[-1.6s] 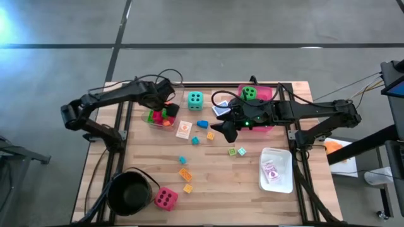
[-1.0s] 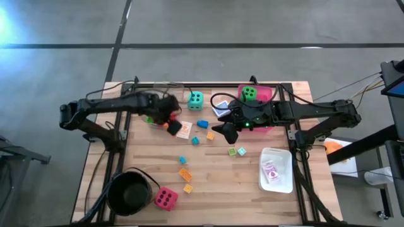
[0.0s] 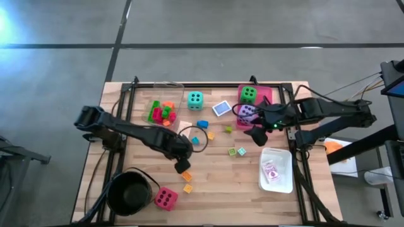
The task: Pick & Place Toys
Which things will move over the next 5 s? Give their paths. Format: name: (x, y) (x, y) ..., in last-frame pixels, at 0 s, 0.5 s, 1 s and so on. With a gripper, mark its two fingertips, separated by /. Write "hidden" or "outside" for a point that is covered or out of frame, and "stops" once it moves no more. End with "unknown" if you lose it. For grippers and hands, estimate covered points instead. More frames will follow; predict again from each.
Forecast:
robot's right gripper: (245, 132)/(250, 123) (244, 138)/(249, 130) (241, 138)/(246, 130) stops

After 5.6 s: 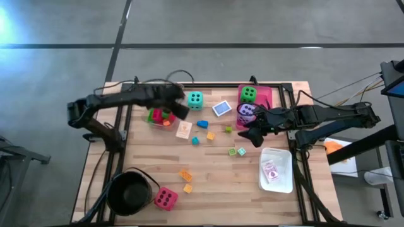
robot's left gripper: (175, 108)/(179, 111) (160, 103)/(165, 105) (156, 108)/(161, 109) (156, 112)/(162, 112) (154, 111)/(159, 111) (152, 115)/(157, 115) (150, 116)/(157, 116) (148, 116)/(159, 117) (152, 109)/(164, 111) (174, 113)/(182, 118) (182, 120)/(188, 129)
robot's right gripper: (239, 134)/(243, 127) (237, 127)/(243, 122) (236, 125)/(241, 119) (237, 134)/(240, 124) (237, 134)/(239, 124) (230, 134)/(233, 123) (228, 134)/(231, 124) (228, 134)/(231, 124) (230, 130)/(234, 122) (236, 143)/(242, 134) (244, 155)/(249, 145)

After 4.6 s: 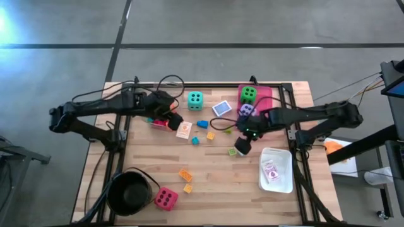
small mint block: (241, 151) hidden hidden hidden hidden hidden (221, 118) (217, 116) (213, 115) stops
robot's left gripper: (174, 114)/(183, 120) (183, 120)/(189, 129) (183, 120)/(189, 129) (183, 120)/(189, 129) (183, 120)/(189, 129) (194, 117)/(198, 125) (201, 107)/(203, 125) (210, 105)/(213, 123) (209, 109)/(212, 127) (209, 109)/(211, 127) (214, 109)/(216, 127)
robot's right gripper: (237, 145)/(243, 136) (243, 156)/(249, 146) (239, 156)/(246, 147) (240, 154)/(245, 148) (241, 152)/(243, 149) (233, 144)/(235, 141) (224, 123)/(223, 122) (212, 119)/(211, 118) stops

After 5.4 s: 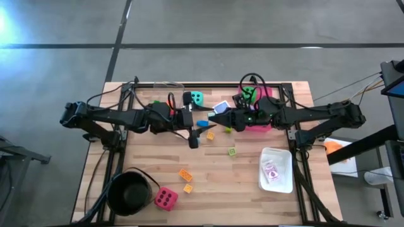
small mint block: (211, 115) (200, 106) (189, 97) hidden hidden hidden hidden hidden (155, 118) stops
robot's left gripper: (214, 110)/(216, 125) (215, 113)/(216, 121) (205, 105)/(207, 112) (169, 89)/(174, 91) (157, 103)/(162, 106) (156, 112)/(160, 115) (152, 118)/(156, 121) (154, 118)/(158, 121) (152, 117)/(159, 122) (150, 116)/(160, 123) (153, 113)/(163, 120)
robot's right gripper: (209, 118)/(209, 117) (209, 119)/(209, 118) (209, 119)/(209, 117) (211, 128)/(216, 123) (212, 134)/(216, 128) (214, 142)/(219, 134) (214, 142)/(219, 135) (214, 143)/(219, 135) (215, 143)/(219, 135) (215, 143)/(219, 135) (224, 148)/(230, 137)

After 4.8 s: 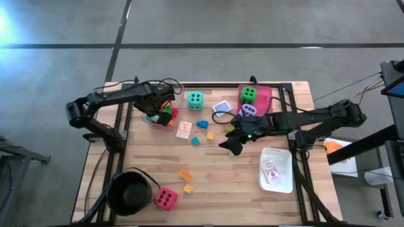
small lime green block: (232, 151) (232, 151) (232, 151) hidden hidden (223, 133) (217, 130) (207, 125) hidden hidden hidden
robot's left gripper: (150, 114)/(160, 121) (169, 114)/(177, 122) (179, 119)/(185, 128) (179, 119)/(185, 128) (179, 119)/(186, 128) (183, 120)/(190, 126) (202, 118)/(209, 118) (205, 122)/(211, 122) (206, 125)/(210, 124) (207, 124)/(209, 124) (193, 112)/(196, 112)
robot's right gripper: (219, 145)/(225, 136) (227, 152)/(231, 139) (231, 161)/(230, 147) (233, 160)/(231, 147) (233, 155)/(232, 151) (227, 148)/(227, 143) (213, 130)/(214, 125) (207, 128)/(208, 122) (207, 127)/(207, 121) (206, 129)/(207, 119) (210, 131)/(213, 115)

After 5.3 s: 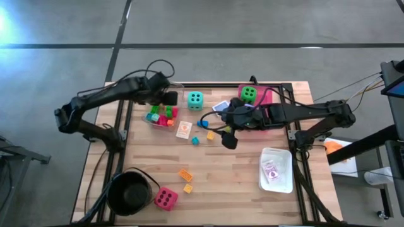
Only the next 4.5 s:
robot's left gripper: (165, 101)/(169, 101) (156, 105)/(159, 106) (157, 109)/(161, 110) (160, 112)/(163, 113) (160, 115)/(163, 115) (159, 114)/(164, 116) (156, 113)/(169, 117) (156, 112)/(169, 116) (158, 116)/(171, 121) (164, 128)/(174, 136)
robot's right gripper: (214, 131)/(218, 115) (216, 133)/(221, 118) (217, 133)/(221, 118) (217, 136)/(221, 120) (217, 136)/(221, 120) (217, 136)/(221, 120) (217, 136)/(221, 120) (218, 134)/(223, 119) (218, 123)/(226, 113) (223, 132)/(224, 119)

